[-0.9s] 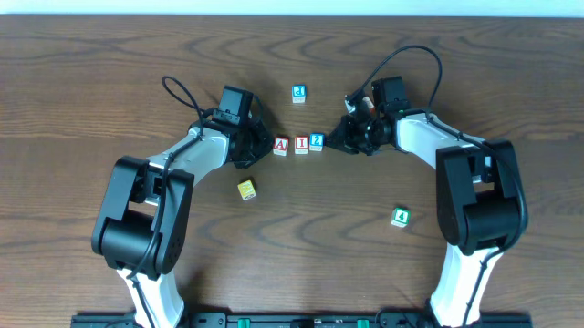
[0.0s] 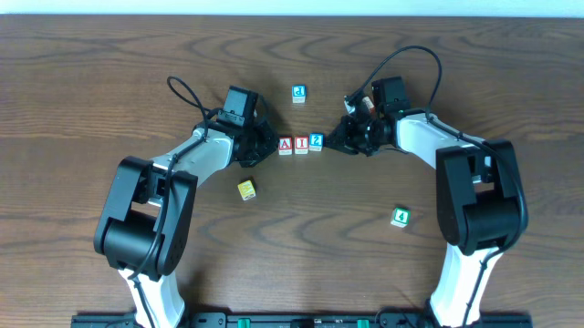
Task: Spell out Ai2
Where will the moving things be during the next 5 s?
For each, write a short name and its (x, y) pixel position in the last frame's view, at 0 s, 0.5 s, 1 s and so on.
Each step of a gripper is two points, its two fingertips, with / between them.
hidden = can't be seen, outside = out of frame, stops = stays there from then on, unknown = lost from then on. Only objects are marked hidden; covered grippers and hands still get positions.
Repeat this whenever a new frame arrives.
robot's left gripper: (275, 146)/(276, 146) (275, 146)/(275, 145) (273, 149)/(274, 149) (256, 129)/(257, 129) (187, 193)/(188, 193) (153, 217)/(206, 216) (147, 229)/(201, 228) (109, 221)/(164, 209) (129, 231)/(177, 220) (143, 233)/(187, 222) (148, 234)/(191, 224)
robot's right gripper: (324, 143)/(324, 143) (319, 145)/(319, 145) (325, 143)/(325, 143) (347, 129)/(347, 129) (447, 186)/(447, 186) (423, 248)/(480, 232) stops

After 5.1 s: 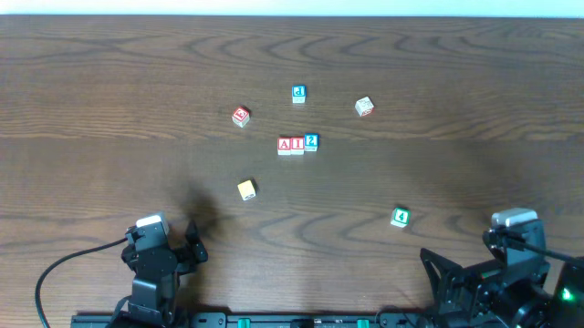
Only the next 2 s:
robot's right gripper: (423, 250)/(479, 235) (425, 249)/(482, 233) (388, 209)/(436, 194) (378, 231)/(421, 218) (382, 229)/(425, 217)

